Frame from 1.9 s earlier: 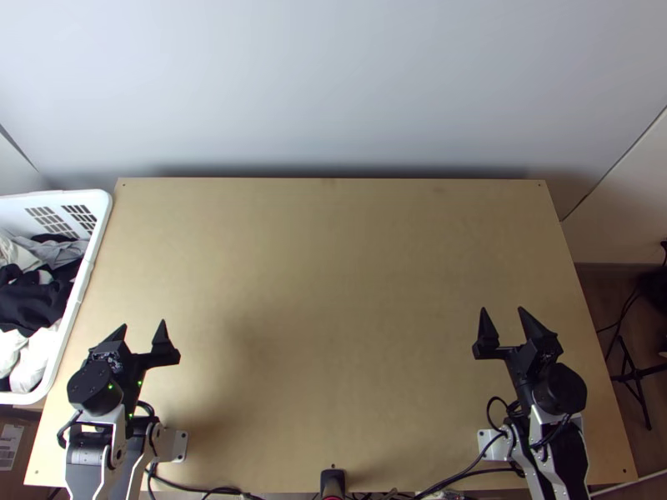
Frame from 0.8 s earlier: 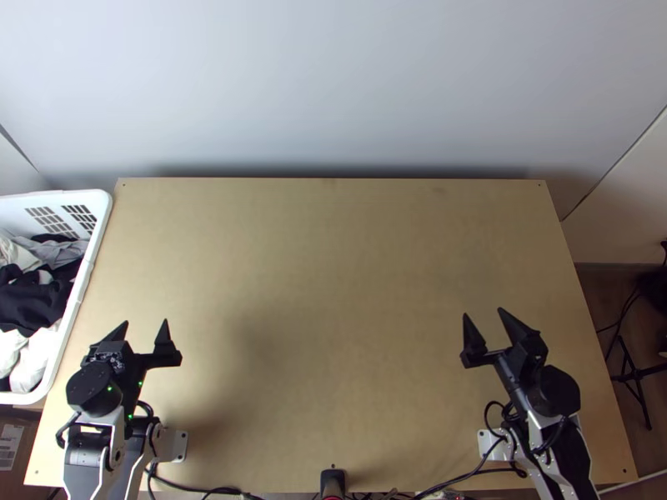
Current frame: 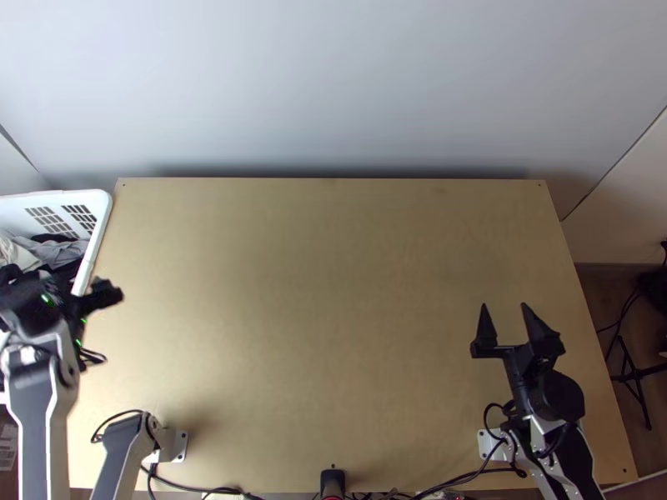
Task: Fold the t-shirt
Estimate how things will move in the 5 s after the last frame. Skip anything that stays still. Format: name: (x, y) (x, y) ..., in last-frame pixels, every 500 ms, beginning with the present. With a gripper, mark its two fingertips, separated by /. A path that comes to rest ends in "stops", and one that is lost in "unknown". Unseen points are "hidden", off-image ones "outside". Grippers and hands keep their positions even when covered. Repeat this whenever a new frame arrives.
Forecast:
black t-shirt: (31, 298) (31, 298) (31, 298) (31, 298) (31, 298) (35, 277) (41, 252) (55, 216) (61, 205) (90, 217) (165, 250)
white garment: (9, 347) hidden hidden hidden (10, 344) (17, 330) (34, 313) (78, 283) (98, 276) (156, 329) (151, 331)
robot's left gripper: (56, 292)/(101, 278) (4, 308)/(41, 282) outside/(19, 296) outside/(15, 310) (7, 318)/(7, 318) outside outside outside outside outside (321, 105)/(321, 105)
robot's right gripper: (479, 304)/(522, 303) (497, 296)/(544, 296) (509, 295)/(559, 300) (516, 295)/(565, 302) (529, 291)/(580, 301) (525, 266)/(580, 271) (538, 242)/(597, 248) (548, 241)/(609, 247) (556, 251)/(617, 257) (560, 261)/(621, 267) (564, 273)/(625, 278)

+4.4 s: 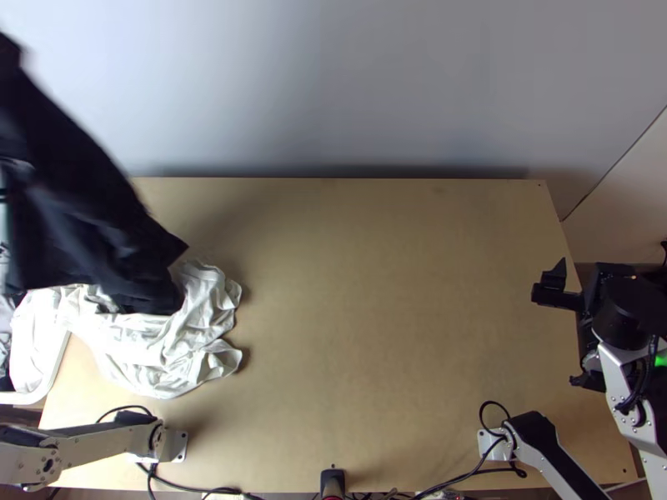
black t-shirt: (75, 210) (150, 243) (225, 276) (300, 309) stops
white garment: (156, 328) (152, 331) (148, 333) (144, 335) (144, 335) (144, 335) (144, 335) (144, 335) (94, 314) (45, 292) (24, 304)
robot's left gripper: outside (273, 74)/(273, 74) (410, 207)/(410, 207) (380, 240)/(415, 264) (245, 230)/(281, 248) (132, 275)/(169, 280) (99, 329)/(134, 324) (101, 339)/(122, 333) (84, 317)/(84, 317) outside outside
robot's right gripper: (559, 258)/(621, 264) (563, 272)/(625, 277) (562, 276)/(624, 277) (539, 271)/(599, 265) (515, 271)/(568, 261) (510, 264)/(561, 259) (506, 270)/(556, 264) (504, 271)/(553, 266) (504, 276)/(553, 271) (507, 286)/(556, 282) (506, 295)/(555, 290)

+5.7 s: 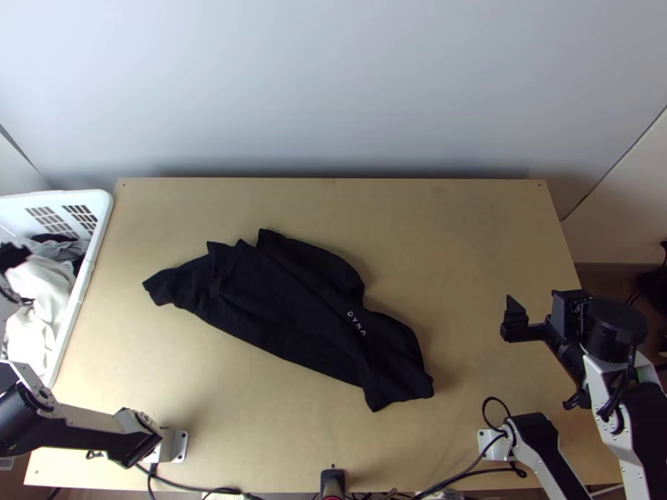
black t-shirt: (298, 310) (298, 310) (298, 310) (298, 310) (298, 310) (298, 311) (296, 311) (295, 311) (295, 311) (295, 310) (285, 290)
robot's left gripper: outside/(3, 249) (64, 263)/(105, 252) (150, 282)/(189, 284) (189, 295)/(221, 300) (207, 289)/(224, 291) (210, 277)/(210, 277) (195, 265)/(195, 265) (192, 266)/(192, 266) (193, 264)/(193, 264) (193, 260)/(193, 260) (177, 239)/(177, 239)
robot's right gripper: (503, 296)/(552, 291) (497, 289)/(544, 282) (478, 290)/(522, 278) (474, 295)/(517, 282) (475, 299)/(518, 283) (458, 312)/(497, 293) (430, 363)/(457, 333) (414, 404)/(429, 363) (403, 402)/(415, 365) (404, 379)/(407, 372) (403, 338)/(403, 338)

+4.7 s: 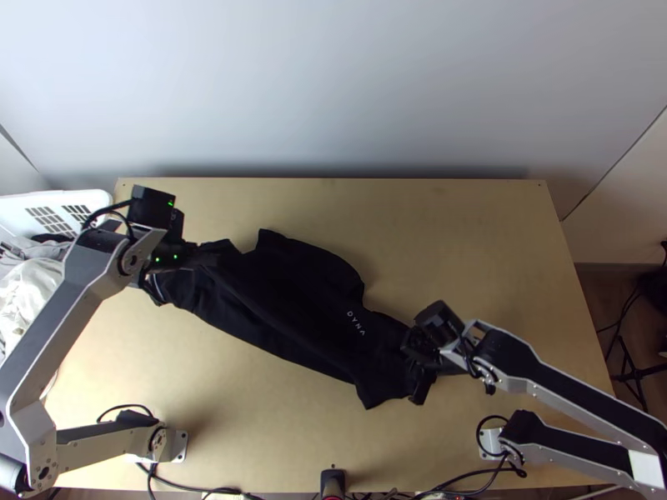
black t-shirt: (295, 309) (278, 277) (260, 244) (265, 222) (302, 217) (311, 249) (320, 281) (328, 312) (323, 329) (323, 339) (314, 324)
robot's left gripper: (190, 255)/(190, 255) (162, 222)/(162, 222) (105, 174)/(105, 174) (4, 108)/(4, 108) outside outside outside outside outside (12, 274)/(12, 274) (68, 263)/(68, 263)
robot's right gripper: (404, 366)/(404, 365) (405, 314)/(405, 314) (427, 242)/(427, 242) (463, 189)/(463, 189) (551, 152)/(551, 152) (604, 191)/(604, 191) (542, 241)/(542, 241) (552, 252)/(552, 252) (593, 265)/(593, 265) (551, 295)/(551, 295) (478, 265)/(478, 265)

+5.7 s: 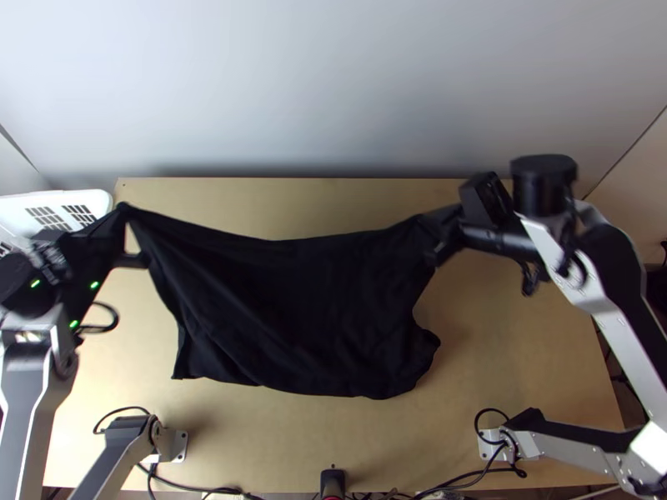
black t-shirt: (300, 304) (304, 292) (305, 281) (303, 269) (302, 262) (302, 264) (302, 270) (302, 275) (302, 282) (302, 287) (302, 290)
robot's left gripper: (128, 208)/(128, 208) (165, 195)/(165, 195) (186, 189)/(186, 189) (195, 178)/(195, 178) (204, 173)/(204, 173) (200, 178)/(200, 178) (191, 190)/(191, 190) (186, 205)/(186, 205) (184, 226)/(184, 226) (182, 247)/(182, 247) (184, 260)/(184, 260)
robot's right gripper: (416, 216)/(416, 216) (410, 184)/(410, 184) (407, 172)/(407, 172) (398, 169)/(398, 169) (396, 168)/(396, 168) (395, 169)/(395, 169) (392, 180)/(392, 180) (396, 195)/(396, 195) (395, 229)/(395, 229) (401, 253)/(401, 253) (405, 269)/(405, 269)

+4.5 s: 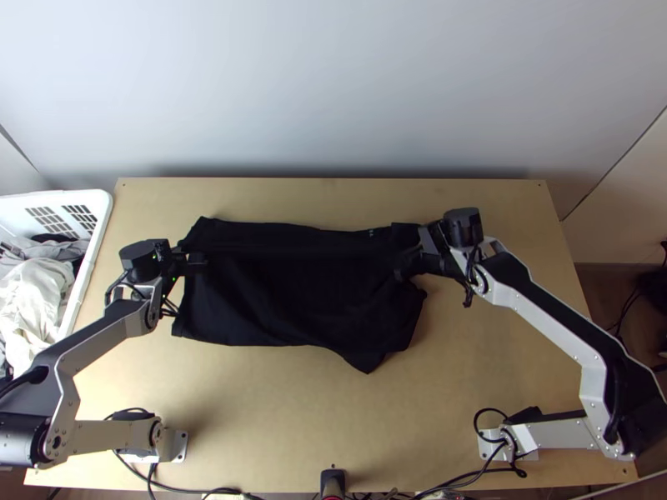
robot's left gripper: (182, 247)/(182, 247) (184, 260)/(184, 260) (184, 271)/(184, 271) (166, 278)/(194, 278) (162, 308)/(195, 308) (167, 320)/(195, 319) (179, 324)/(184, 323) (181, 313)/(181, 313) (174, 289)/(174, 289) stops
robot's right gripper: (401, 253)/(401, 253) (405, 269)/(405, 269) (404, 279)/(405, 278) (393, 290)/(422, 276) (402, 285)/(434, 270) (404, 304)/(434, 287) (401, 314)/(430, 296) (386, 377)/(406, 348) (370, 403)/(384, 372) (357, 376)/(373, 350) (357, 350)/(359, 346)

